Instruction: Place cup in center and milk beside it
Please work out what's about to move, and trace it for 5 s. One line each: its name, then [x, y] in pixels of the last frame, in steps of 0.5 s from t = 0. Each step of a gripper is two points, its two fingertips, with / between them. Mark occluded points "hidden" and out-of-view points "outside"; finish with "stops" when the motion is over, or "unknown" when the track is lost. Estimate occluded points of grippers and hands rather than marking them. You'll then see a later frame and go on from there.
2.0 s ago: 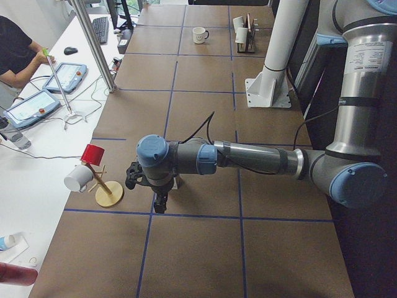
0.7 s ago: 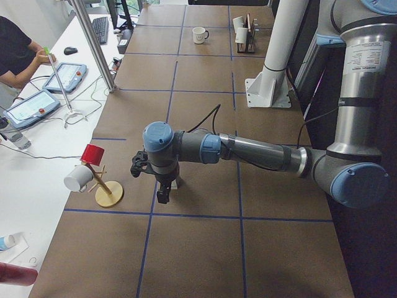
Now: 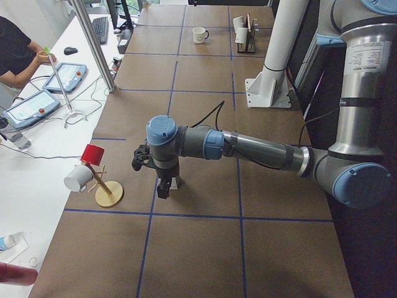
white mug: [200, 35] [200, 35] [200, 35] [200, 36] [199, 36] [194, 50] [189, 67] [189, 74] [189, 78] stops
left gripper: [163, 198]/[164, 191] [163, 198]/[164, 191] [163, 197]/[164, 191] [162, 197]/[164, 190] [162, 196]/[164, 189] [162, 196]/[164, 189] [162, 196]/[164, 189] [162, 192]/[164, 186] [162, 188]/[164, 181] [162, 184]/[164, 177] [161, 179]/[163, 172]
right gripper: outside outside [199, 27]/[199, 24] [198, 32]/[198, 29] [197, 33]/[197, 30] [193, 47]/[193, 44] [188, 64]/[188, 61] [187, 70]/[187, 67] [187, 74]/[187, 71] [187, 74]/[187, 71] [187, 63]/[187, 61]

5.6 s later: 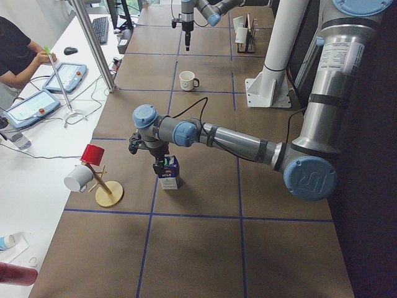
blue and white milk carton: [169, 173] [169, 173] [175, 142] [182, 108] [187, 85] stops
left gripper: [159, 174]/[163, 166] [162, 174]/[165, 166] [171, 139]/[173, 133] [180, 100]/[181, 95] [186, 74]/[187, 71] [187, 74]/[188, 70] [187, 74]/[188, 70] [184, 76]/[185, 71] [179, 85]/[181, 81] [158, 138]/[162, 134] [138, 190]/[144, 187]

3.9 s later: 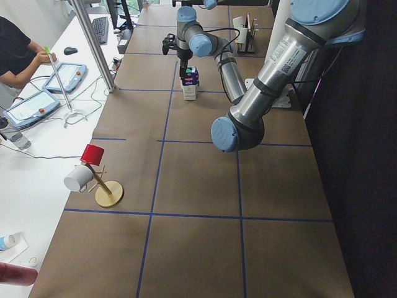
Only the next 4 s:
left gripper: [182, 77]/[184, 73] [162, 129]/[165, 126] [141, 182]/[147, 179] [132, 210]/[139, 206] [136, 211]/[142, 207] [141, 213]/[145, 208] [144, 214]/[148, 209] [148, 214]/[151, 209] [150, 215]/[153, 210]

